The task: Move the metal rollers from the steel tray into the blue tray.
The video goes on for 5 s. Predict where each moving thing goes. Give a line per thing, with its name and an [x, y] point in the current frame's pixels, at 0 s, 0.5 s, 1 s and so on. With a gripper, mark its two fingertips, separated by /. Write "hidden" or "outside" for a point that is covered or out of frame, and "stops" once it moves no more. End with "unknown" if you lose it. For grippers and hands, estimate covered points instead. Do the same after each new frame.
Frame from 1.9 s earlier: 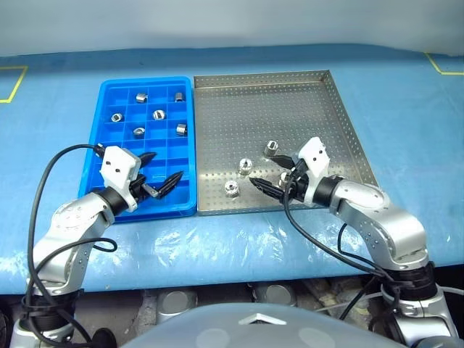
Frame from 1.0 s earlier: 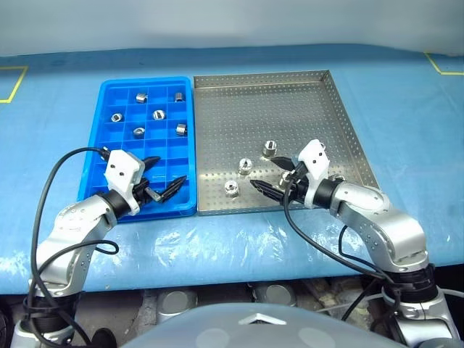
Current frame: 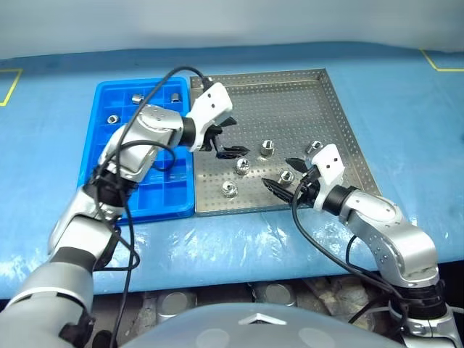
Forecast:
metal roller: [242, 166] [235, 164] [220, 156] [172, 121] hidden hidden hidden [102, 161] [95, 165] [97, 163] hidden
metal roller: [229, 189] [223, 189] [220, 189] [224, 187] [230, 187] [232, 187] [231, 187] [225, 189] [220, 192] [207, 155] [144, 153]
metal roller: [267, 148] [259, 147] [255, 146] [261, 145] hidden hidden [268, 148] [262, 146] [257, 146] [261, 146] [273, 149]
metal roller: [286, 179] [278, 176] [274, 175] hidden hidden hidden hidden [280, 177] [275, 175] hidden hidden
metal roller: [314, 149] [306, 145] [301, 143] [306, 145] [314, 148] [316, 149] [315, 149] [309, 146] [304, 144] [308, 146] [321, 151]
metal roller: hidden hidden hidden [326, 176] [332, 180] [334, 181] [334, 181] [327, 178] [323, 175] [326, 177] [338, 184]
left gripper: [237, 122]/[250, 150] [234, 142]/[242, 164] [221, 148]/[228, 163] [168, 114]/[184, 121] [128, 112]/[154, 115] [117, 117]/[153, 117] [188, 102]/[220, 123] [215, 173]/[223, 202] [220, 186]/[220, 204] [207, 148]/[215, 159] [138, 146]/[154, 150]
right gripper: [261, 178]/[285, 160] [258, 182]/[282, 164] [250, 180]/[275, 161] [222, 168]/[246, 146] [203, 171]/[225, 146] [197, 180]/[217, 152] [228, 189]/[247, 160] [246, 198]/[265, 174] [244, 194]/[266, 173] [228, 189]/[249, 163] [199, 190]/[215, 159]

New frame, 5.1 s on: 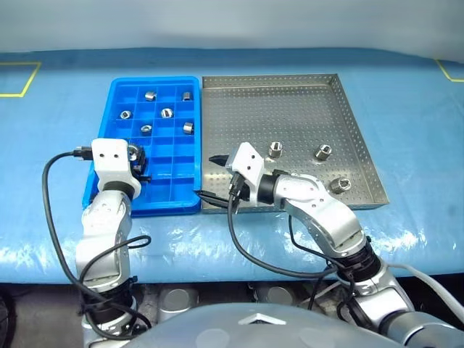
metal roller: hidden [116, 152] [115, 152] [96, 164] [80, 175] [70, 183] [78, 176] [80, 174] [87, 170] [87, 170] hidden
metal roller: [132, 153] [136, 168] hidden [115, 183] [105, 190] [96, 196] [102, 191] [105, 189] [111, 186] [111, 185] hidden
metal roller: [276, 149] [274, 149] [274, 149] [258, 146] [242, 142] [231, 138] [227, 146] [227, 150] [230, 150] [218, 131] [142, 141]
metal roller: hidden [292, 180] hidden [274, 175] [264, 173] [255, 172] [262, 175] [265, 175] [271, 177] [270, 176] hidden
metal roller: [323, 152] [322, 152] [322, 152] [305, 145] [289, 139] [279, 136] [286, 138] [289, 139] [295, 141] [295, 141] [310, 146]
metal roller: [340, 185] [339, 184] [339, 184] hidden hidden [299, 166] hidden hidden hidden hidden [331, 180]
left gripper: [124, 146]/[141, 149] [125, 162]/[146, 164] [149, 114]/[191, 122] [217, 120]/[248, 132] [238, 130]/[257, 137] [231, 130]/[240, 134] [229, 134]/[239, 139] [222, 134]/[244, 141] [225, 142]/[243, 150] [213, 124]/[231, 131] [136, 135]/[156, 139]
right gripper: [194, 191]/[209, 159] [196, 192]/[211, 162] [231, 183]/[252, 158] [248, 177]/[276, 160] [257, 172]/[287, 159] [258, 165]/[291, 151] [255, 164]/[285, 150] [252, 165]/[282, 149] [250, 164]/[280, 149] [244, 164]/[273, 148] [200, 175]/[221, 146]

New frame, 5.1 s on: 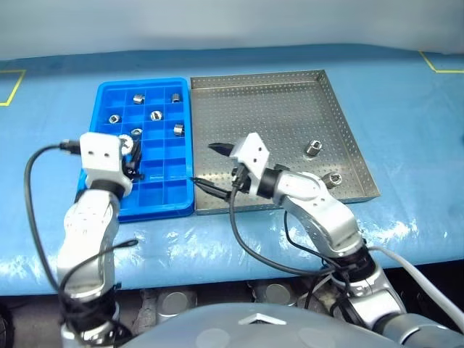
metal roller: hidden hidden [120, 150] [114, 151] [104, 155] [105, 155] [106, 154] [107, 153] [114, 149] [128, 142] [137, 139]
metal roller: hidden hidden [141, 167] hidden [128, 174] [127, 174] [128, 173] [129, 172] [135, 169] [147, 164] [154, 161]
metal roller: [124, 145] [114, 169] [108, 182] [114, 194] [104, 200] [105, 200] [105, 199] [106, 198] [109, 195] hidden [130, 182]
metal roller: hidden hidden [297, 185] [289, 184] [285, 180] [286, 179] [278, 175] [252, 151] [211, 136] [176, 129] [180, 141]
metal roller: [313, 148] [322, 152] [327, 154] [321, 152] hidden hidden [312, 147] [314, 148] [321, 151] [335, 158] [343, 162]
metal roller: [331, 180] [339, 185] [344, 188] hidden hidden [331, 178] [331, 178] hidden [339, 184] [350, 193] [360, 200]
left gripper: [117, 139]/[138, 142] [107, 162]/[128, 164] [108, 166]/[130, 169] [143, 130]/[180, 142] [219, 149]/[246, 175] [220, 167]/[244, 193] [220, 167]/[243, 194] [198, 149]/[228, 172] [164, 152]/[198, 169] [129, 162]/[168, 172] [125, 168]/[166, 173]
right gripper: [190, 178]/[208, 146] [179, 190]/[194, 155] [185, 189]/[201, 156] [241, 146]/[270, 130] [274, 169]/[300, 167] [276, 180]/[295, 174] [270, 177]/[286, 170] [244, 154]/[260, 146] [203, 140]/[219, 131] [167, 135]/[184, 126] [182, 143]/[203, 137]

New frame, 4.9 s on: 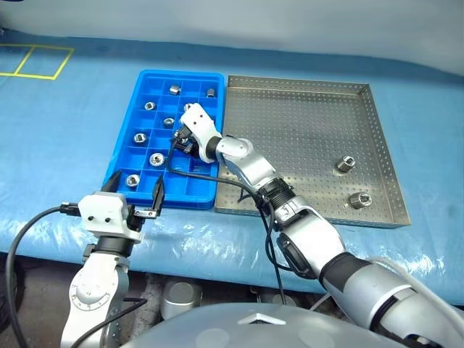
metal roller: [140, 138] [126, 144] [111, 151] [103, 155] [104, 155] [105, 154] [110, 151] [123, 144] [123, 144] [120, 146] [102, 156]
metal roller: [157, 159] [145, 165] [133, 171] [125, 175] hidden hidden [132, 170] [144, 165] [144, 165] [140, 167] [125, 175]
metal roller: [133, 181] [121, 188] [109, 196] [102, 201] [103, 200] [104, 200] [108, 196] [120, 187] [120, 189] [115, 193] [102, 204]
metal roller: [183, 140] [171, 146] [159, 152] [152, 155] [153, 155] [153, 154] [159, 152] [170, 149] [170, 149] [167, 149] [152, 155]
metal roller: [346, 164] [333, 157] [320, 150] [308, 145] [292, 137] [276, 128] [230, 112] [184, 162] [191, 170] [188, 171] hidden
metal roller: [360, 200] hidden hidden hidden hidden hidden [336, 183] [347, 191] [347, 191] [344, 188] [330, 179]
left gripper: [120, 170]/[162, 174] [145, 161]/[183, 170] [170, 152]/[205, 165] [184, 147]/[217, 162] [178, 148]/[211, 161] [171, 149]/[205, 159] [149, 153]/[186, 160] [123, 178]/[161, 180] [141, 172]/[178, 184] [162, 159]/[196, 171] [191, 142]/[223, 162]
right gripper: [173, 143]/[191, 136] [221, 145]/[250, 143] [270, 147]/[309, 150] [297, 147]/[339, 152] [282, 139]/[314, 140] [267, 132]/[290, 129] [223, 117]/[239, 109] [170, 161]/[191, 155] [182, 172]/[199, 165] [230, 129]/[274, 128] [301, 132]/[360, 136]

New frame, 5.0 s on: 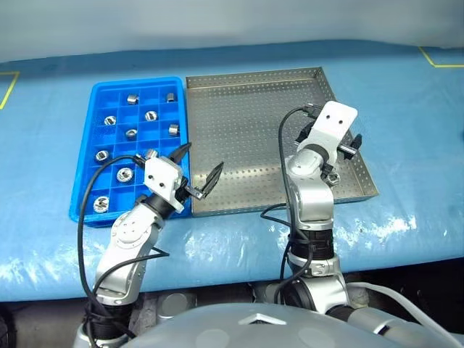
metal roller: [102, 156] [102, 156] [101, 157] [107, 154] [107, 154] [106, 154] [106, 154] [115, 150] [126, 144] [135, 139] [122, 145]
metal roller: [125, 175] [125, 175] [124, 176] [130, 173] [130, 173] [128, 174] [128, 174] [136, 170] [145, 165] [153, 161] hidden
metal roller: [102, 204] [102, 204] [100, 206] [106, 202] [106, 202] [104, 203] [104, 203] [111, 197] [120, 190] [128, 185] [118, 191]
metal roller: [152, 155] [152, 155] [150, 156] [156, 154] [156, 154] [154, 154] [154, 154] hidden hidden hidden [165, 149]
metal roller: [330, 179] hidden [328, 178] [334, 181] [333, 183] [333, 182] [293, 156] [243, 156] [203, 169] [172, 183] hidden
left gripper: [191, 142]/[223, 162] [199, 145]/[231, 164] [202, 149]/[233, 167] [204, 152]/[236, 170] [213, 159]/[243, 179] [231, 183]/[253, 212] [217, 172]/[242, 197] [189, 175]/[218, 195] [152, 183]/[188, 195] [128, 186]/[167, 197] [155, 149]/[192, 164]
right gripper: [301, 132]/[360, 136] [291, 120]/[339, 131] [303, 144]/[334, 129] [315, 165]/[345, 147] [321, 187]/[336, 175] [323, 187]/[334, 174] [283, 161]/[296, 149] [233, 161]/[246, 148] [192, 176]/[205, 162] [160, 192]/[173, 167] [208, 148]/[231, 129]

